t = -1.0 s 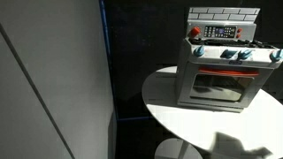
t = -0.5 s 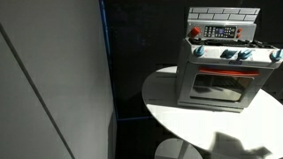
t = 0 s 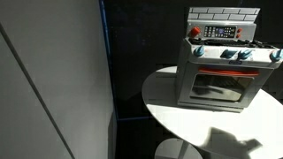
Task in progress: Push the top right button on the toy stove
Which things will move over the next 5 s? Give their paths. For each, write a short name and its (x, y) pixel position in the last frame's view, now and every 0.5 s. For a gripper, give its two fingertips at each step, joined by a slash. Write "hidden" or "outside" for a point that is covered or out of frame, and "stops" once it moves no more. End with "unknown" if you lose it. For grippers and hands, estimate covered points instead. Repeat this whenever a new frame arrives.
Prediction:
black robot gripper: outside outside outside outside outside outside (267, 27)/(281, 28) (256, 29)/(276, 30) (246, 31)/(270, 32) (242, 32)/(265, 33) (242, 32)/(267, 34)

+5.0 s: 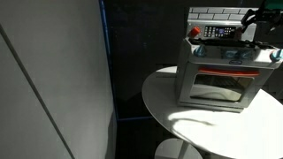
black robot gripper: (242, 32)/(267, 34) (244, 34)/(268, 35) (243, 35)/(267, 36) (242, 35)/(265, 36) (240, 34)/(264, 36) (239, 35)/(262, 36) (238, 35)/(261, 36) (238, 35)/(261, 37) (238, 36)/(260, 38) (242, 35)/(266, 36) (252, 32)/(277, 34)

